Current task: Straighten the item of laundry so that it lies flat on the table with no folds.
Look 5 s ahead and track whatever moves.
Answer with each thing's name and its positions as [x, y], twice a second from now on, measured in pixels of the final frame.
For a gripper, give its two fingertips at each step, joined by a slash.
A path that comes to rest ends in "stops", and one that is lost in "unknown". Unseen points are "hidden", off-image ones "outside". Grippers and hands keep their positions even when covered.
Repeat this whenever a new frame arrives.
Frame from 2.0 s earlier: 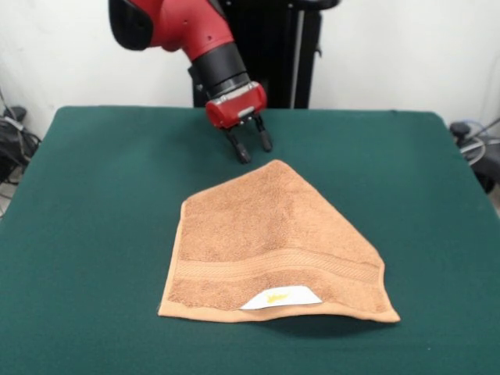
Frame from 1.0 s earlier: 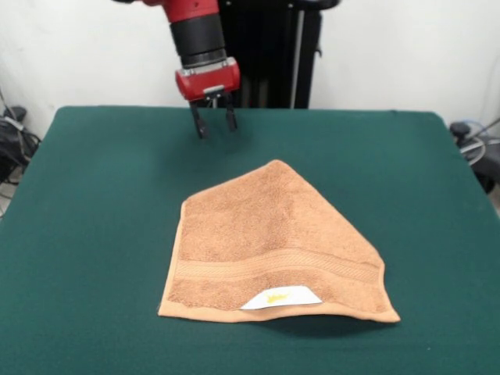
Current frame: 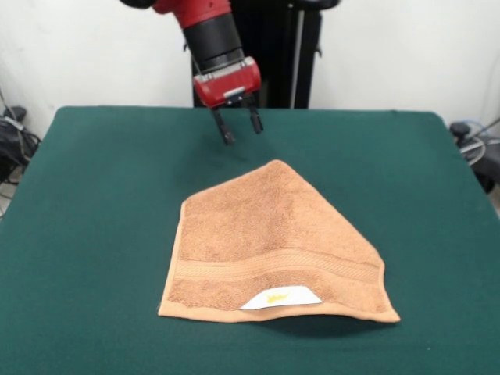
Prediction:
gripper: [265, 134]/[244, 144] [274, 141]/[253, 151] [273, 145]/[252, 155] [279, 150]/[257, 161] [283, 156]/[261, 166] [291, 156]/[270, 166] [298, 154]/[277, 164] [304, 153]/[283, 163] [300, 159]/[279, 168] [304, 159]/[284, 169] [304, 160]/[287, 169]

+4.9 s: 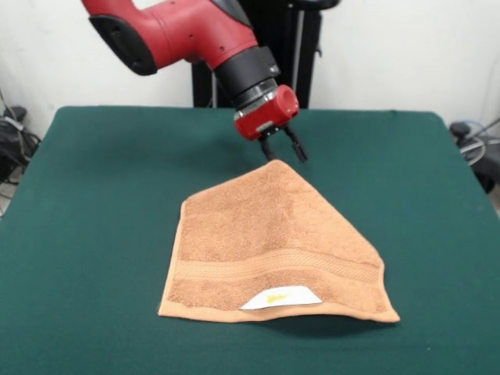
gripper: [305, 159]/[286, 168] [303, 161]/[287, 169] [306, 163]/[291, 170] [325, 165]/[311, 172] [339, 163]/[325, 170] [343, 163]/[329, 169] [331, 167]/[318, 171] [315, 173]/[303, 177] [304, 176]/[292, 181] [302, 173]/[289, 179] [303, 171]/[290, 177]

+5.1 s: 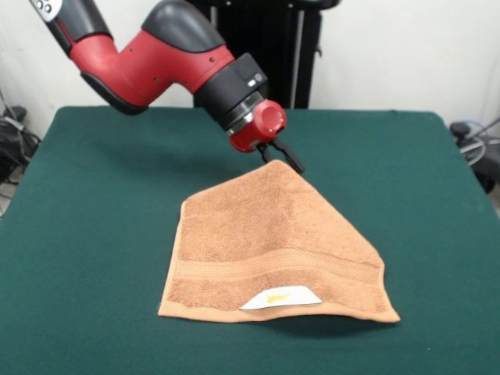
gripper: [303, 170]/[290, 177] [303, 170]/[290, 177] [296, 177]/[283, 183] [285, 188]/[273, 192] [285, 187]/[273, 191] [284, 189]/[272, 193] [286, 190]/[274, 193] [295, 190]/[282, 194] stops

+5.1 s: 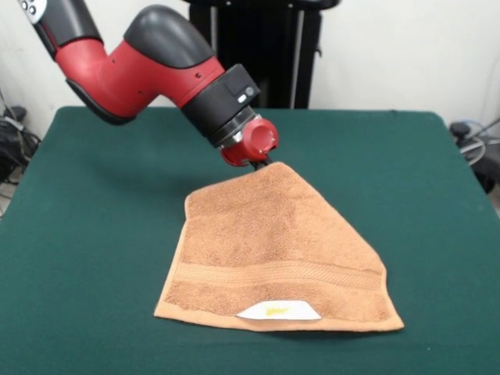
gripper: [296, 190]/[283, 194] [300, 191]/[287, 194] [306, 191]/[291, 194] [311, 190]/[294, 193] [309, 187]/[292, 190] [303, 153]/[286, 160] [274, 115]/[258, 122] [274, 112]/[258, 118] [292, 117]/[275, 123] [298, 120]/[283, 125] [298, 122]/[285, 126]

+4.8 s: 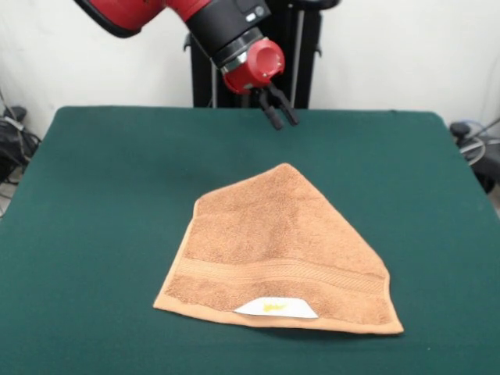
gripper: [297, 122]/[283, 126] [305, 124]/[292, 127] [318, 129]/[305, 132] [319, 144]/[307, 146] [311, 160]/[300, 162] [301, 170]/[291, 172] [301, 171]/[290, 172] [300, 173]/[290, 174] [305, 181]/[294, 180] [306, 187]/[299, 186] [303, 188]/[301, 188]

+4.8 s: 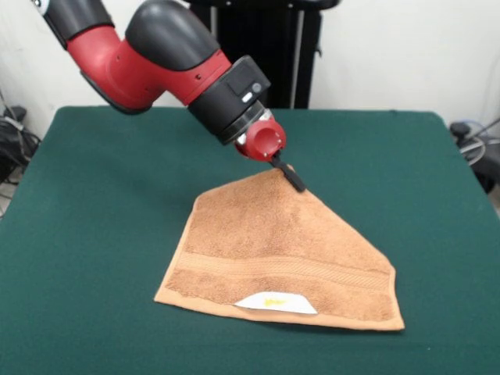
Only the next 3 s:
orange towel: [278, 253] [277, 250] [273, 245] [271, 242] [264, 236] [257, 224] [248, 213]
gripper: [303, 188]/[301, 188] [303, 185]/[301, 185] [295, 181]/[293, 181] [292, 180]/[290, 180] [284, 176]/[282, 176] [275, 165]/[273, 165] [262, 157]/[260, 157]

